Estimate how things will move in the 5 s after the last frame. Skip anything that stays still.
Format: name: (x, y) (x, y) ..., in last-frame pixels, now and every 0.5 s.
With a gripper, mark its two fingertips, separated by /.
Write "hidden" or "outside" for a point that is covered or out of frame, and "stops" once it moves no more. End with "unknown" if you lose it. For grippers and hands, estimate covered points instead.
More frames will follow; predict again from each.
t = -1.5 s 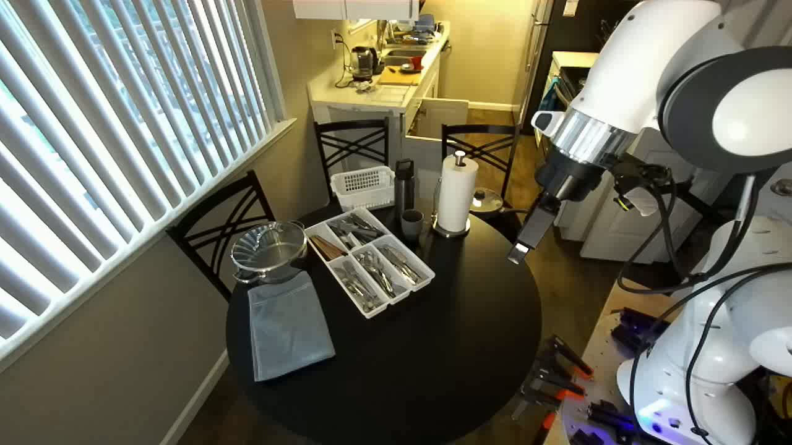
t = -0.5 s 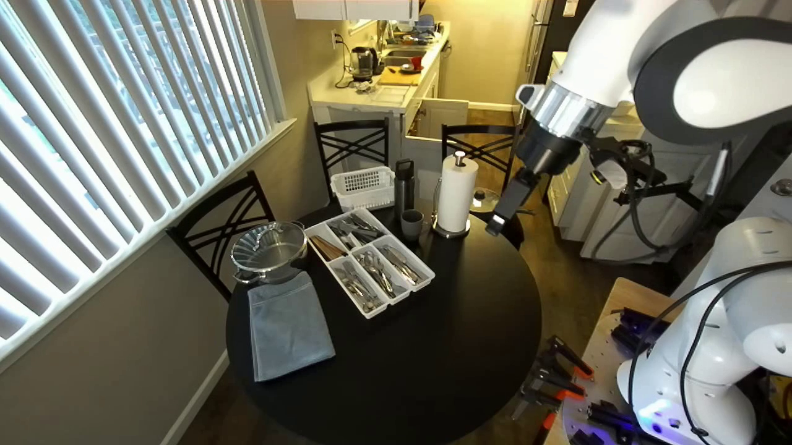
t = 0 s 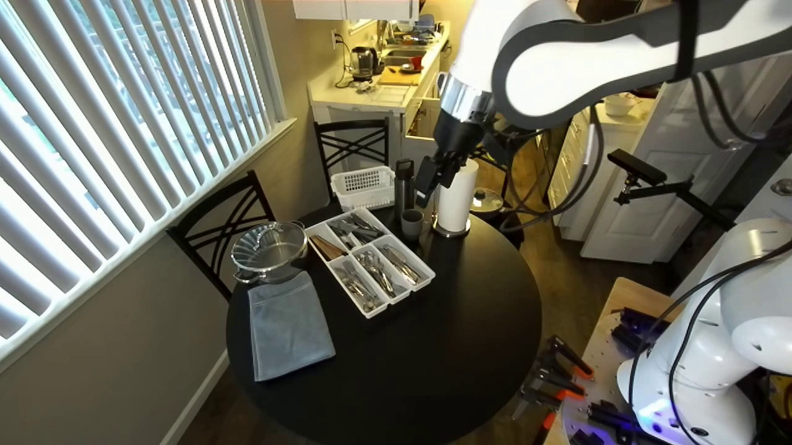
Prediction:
gripper: (444, 187)/(421, 204) (400, 203)/(375, 222) (394, 203)/(369, 220) (393, 202)/(368, 219) (375, 217)/(351, 232) (363, 241)/(341, 253) (364, 263)/(343, 275) (367, 272)/(347, 285) (359, 264)/(338, 276) stops

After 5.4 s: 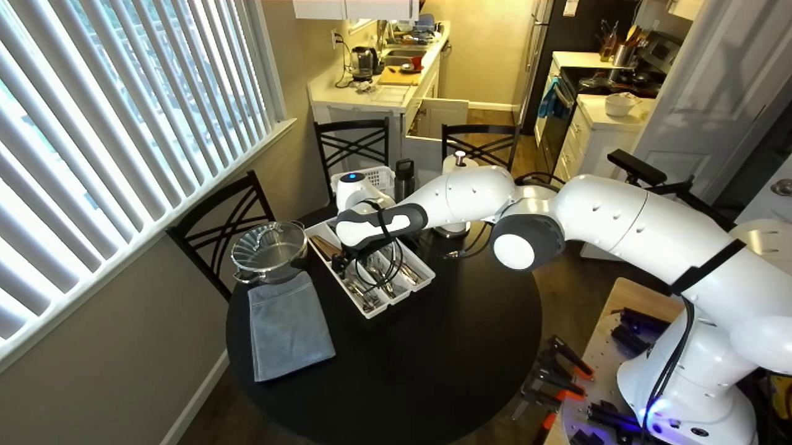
gripper: (364, 265)/(344, 276) (366, 271)/(353, 278) (372, 272)/(352, 284) (375, 283)/(357, 293) (372, 281)/(354, 292) (370, 287)/(360, 292) (367, 291)/(365, 292) (369, 291)/(365, 294) (372, 288)/(359, 298) (372, 291)/(364, 298) (369, 292)/(369, 292)

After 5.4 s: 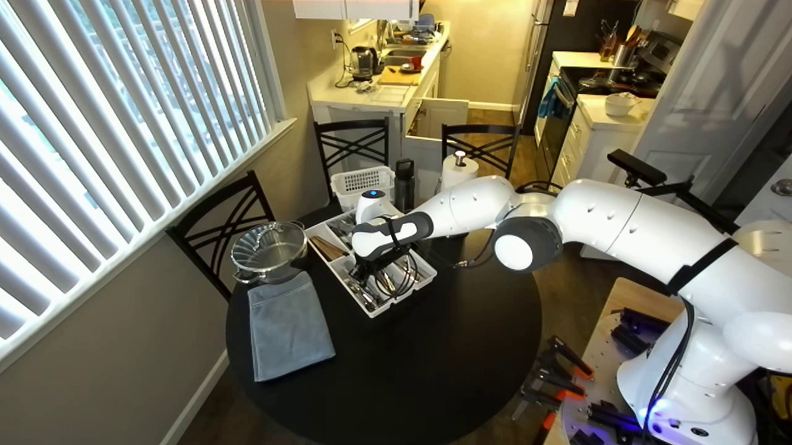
silver fork: (356, 287) (356, 287) (356, 287) (356, 287) (356, 287) (357, 288) (356, 286) (351, 278) (342, 260) (337, 257) (333, 254)
gripper: (364, 286)/(364, 286) (362, 284)/(362, 284) (362, 284)/(362, 284) (362, 284)/(362, 284) (365, 282)/(361, 284) (371, 289)/(360, 297) (369, 290)/(365, 293) (364, 285)/(363, 285) (354, 265)/(353, 266) (352, 262)/(352, 263) (343, 262)/(343, 263)

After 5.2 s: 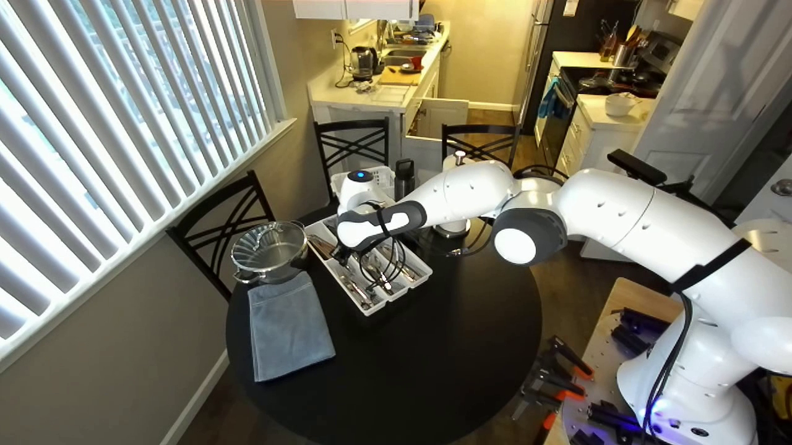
silver fork: (332, 253) (329, 254) (325, 256) (330, 263) (351, 280) (375, 296) (414, 311) (418, 318) (406, 323) (402, 331) (406, 338)
gripper: (344, 263)/(343, 264) (343, 263)/(342, 264) (332, 268)/(332, 268) (346, 269)/(345, 269) (368, 290)/(367, 291) (396, 311)/(395, 312) (443, 341)/(442, 341) (437, 330)/(436, 330) (421, 335)/(420, 336) (417, 345)/(416, 346) (426, 351)/(426, 352)

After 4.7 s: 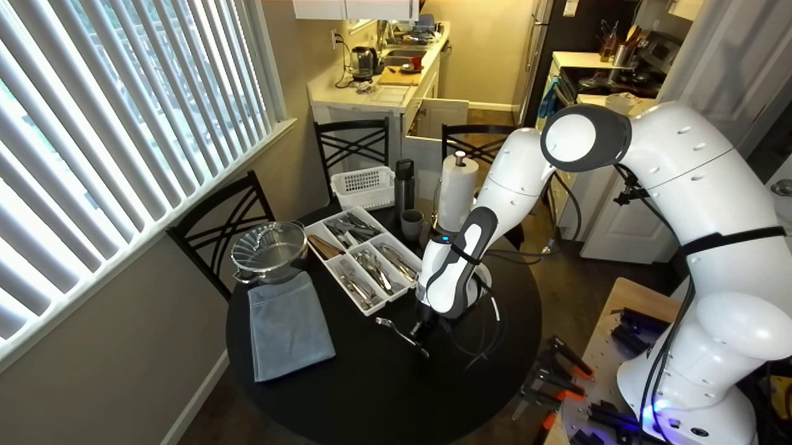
silver fork: (400, 335) (411, 340) stops
gripper: (419, 348)/(419, 348) (432, 353)/(431, 355) (437, 347)/(429, 354) (434, 316)/(419, 331) (423, 273)/(404, 288) (410, 268)/(390, 284) (401, 268)/(381, 281) (394, 269)/(372, 277) (386, 269)/(369, 274) (388, 270)/(376, 273) (387, 276)/(372, 280)

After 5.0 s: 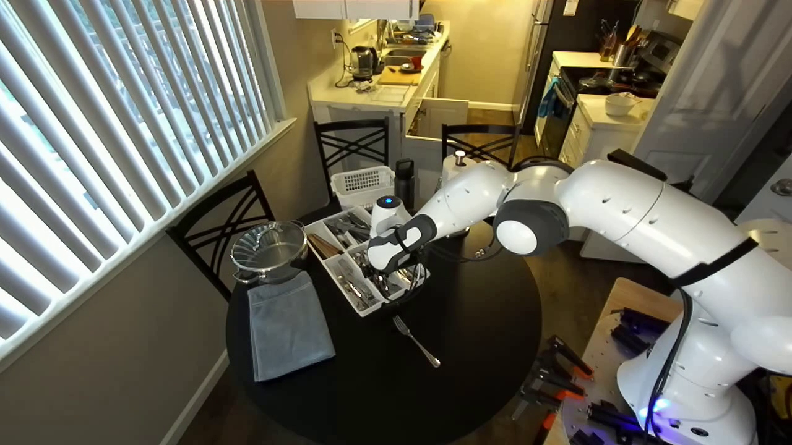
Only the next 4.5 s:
gripper: (387, 276)/(372, 280) (378, 278)/(373, 280) (380, 261)/(377, 262) (382, 255)/(379, 256) (383, 254)/(380, 255) (386, 257)/(376, 260) (389, 272)/(369, 277) (389, 275)/(370, 279) (383, 277)/(375, 279) (374, 288)/(374, 288)

